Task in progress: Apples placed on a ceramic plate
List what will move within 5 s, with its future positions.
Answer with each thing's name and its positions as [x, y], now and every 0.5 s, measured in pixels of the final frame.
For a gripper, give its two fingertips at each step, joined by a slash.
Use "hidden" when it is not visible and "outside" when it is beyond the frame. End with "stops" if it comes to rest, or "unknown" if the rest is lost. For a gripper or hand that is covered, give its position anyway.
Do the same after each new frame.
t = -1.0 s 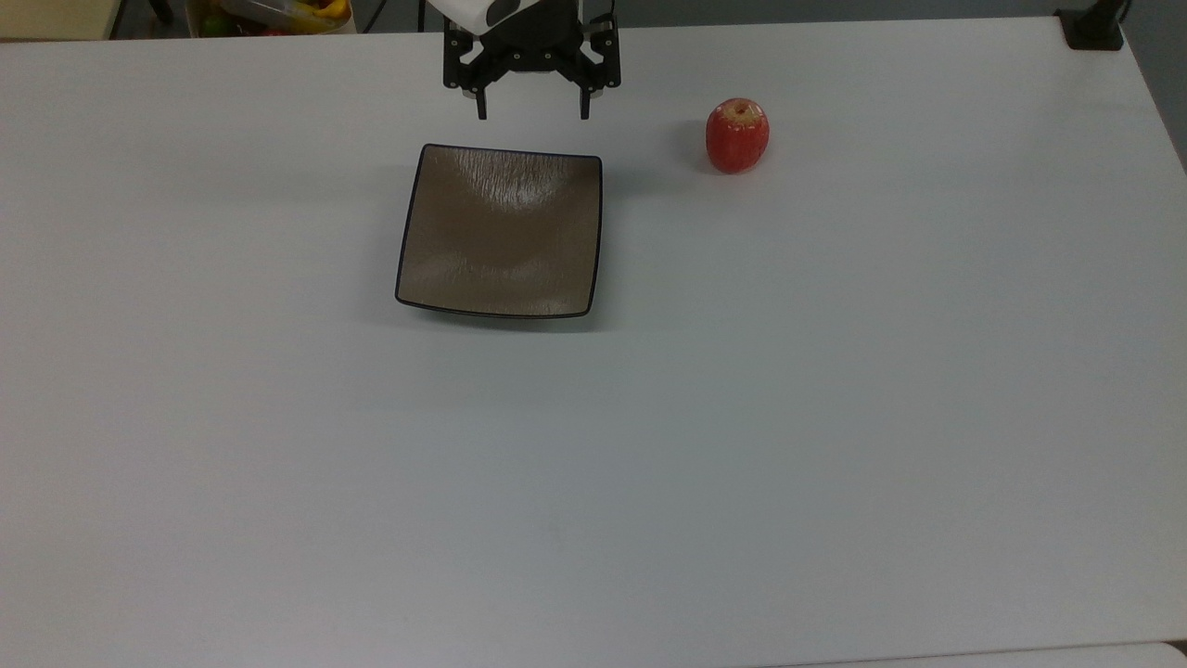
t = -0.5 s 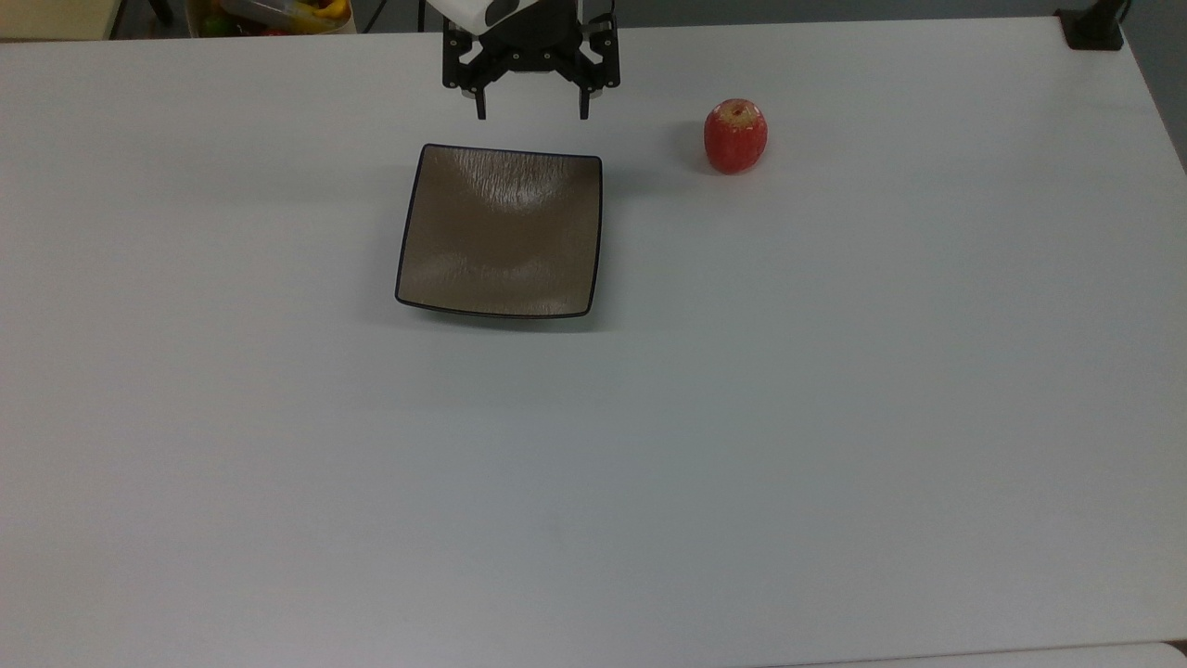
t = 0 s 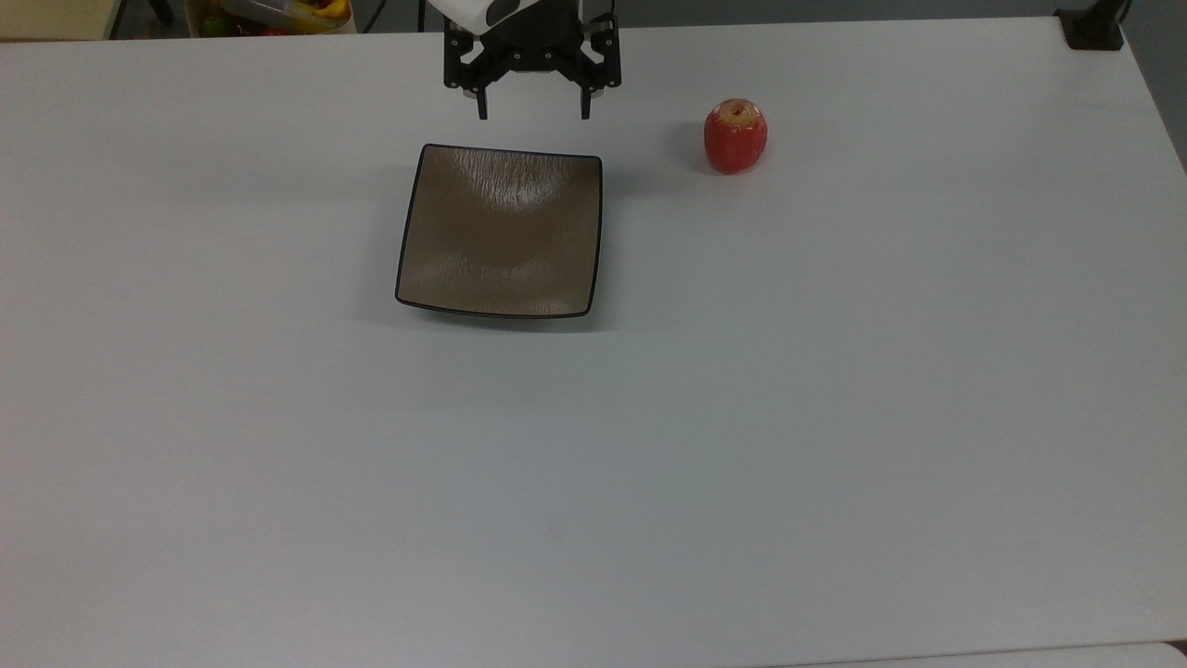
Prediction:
red apple: [736, 135] [736, 135] [736, 135] [736, 135] [736, 135] [740, 135] [738, 134] [728, 140] [660, 175] [593, 204] [551, 219]
gripper: [487, 113]/[580, 112] [539, 113]/[629, 107] [625, 103]/[710, 95] [700, 97]/[776, 85] [718, 130]/[788, 115] [719, 139]/[780, 125] [726, 140]/[771, 129] [714, 143]/[762, 134] [641, 173]/[693, 170] [560, 203]/[615, 203] [533, 213]/[587, 212]

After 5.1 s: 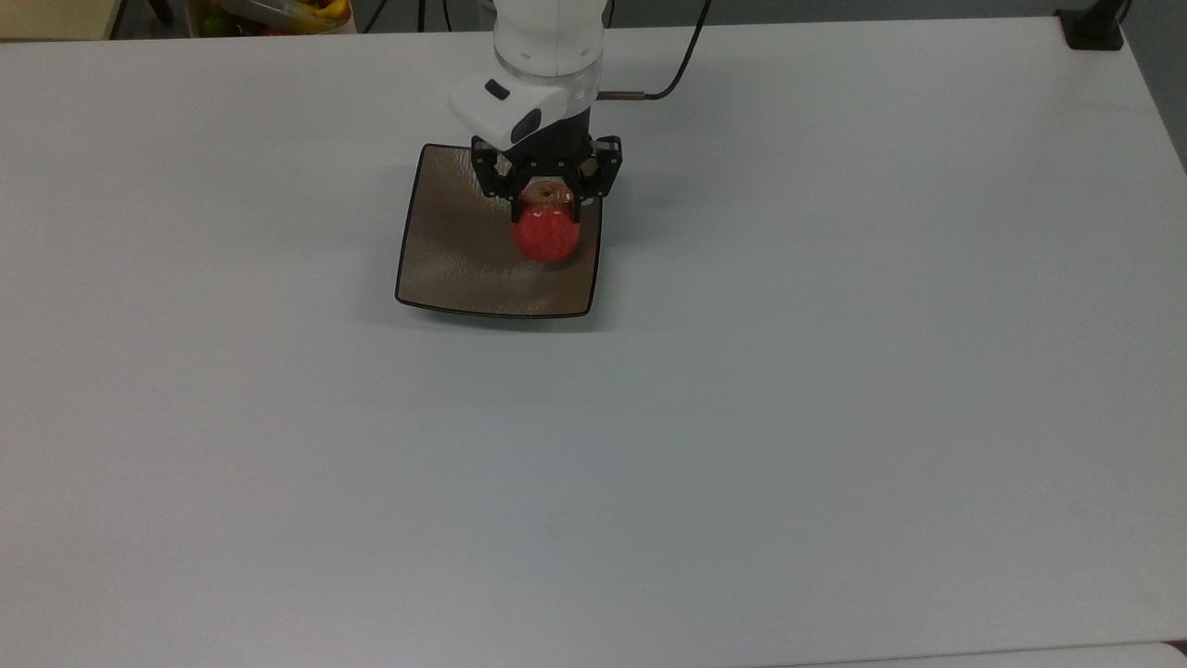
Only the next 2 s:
red apple: [545, 221] [512, 235] stops
gripper: [524, 216]/[577, 216] [478, 221]/[559, 221] [478, 219]/[562, 220] [489, 175]/[576, 179] [470, 127]/[563, 134]

